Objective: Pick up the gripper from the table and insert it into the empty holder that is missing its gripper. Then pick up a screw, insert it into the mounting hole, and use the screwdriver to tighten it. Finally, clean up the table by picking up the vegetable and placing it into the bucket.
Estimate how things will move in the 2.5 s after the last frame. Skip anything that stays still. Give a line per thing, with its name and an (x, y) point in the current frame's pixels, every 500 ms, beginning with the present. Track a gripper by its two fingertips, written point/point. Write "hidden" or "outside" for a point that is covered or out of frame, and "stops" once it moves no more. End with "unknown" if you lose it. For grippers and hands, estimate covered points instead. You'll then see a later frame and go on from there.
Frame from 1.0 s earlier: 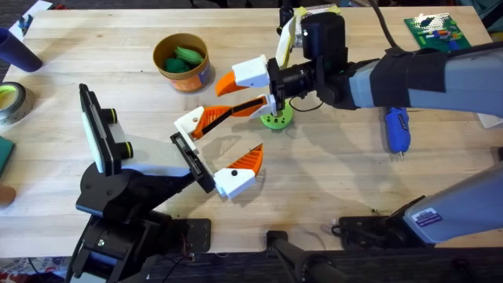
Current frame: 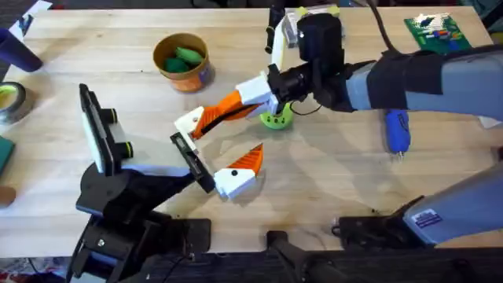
orange gripper finger with black pad: (210, 120) (209, 120) (205, 118) stops
left gripper: (231, 108)/(263, 143) (230, 108)/(262, 142) (226, 104)/(259, 138) (222, 101)/(256, 134) (220, 100)/(255, 132) (224, 103)/(259, 138)
right gripper: (218, 107)/(225, 119) (216, 108)/(223, 120) (211, 108)/(219, 120) (206, 106)/(215, 117) (204, 105)/(212, 116) (198, 111)/(211, 123)

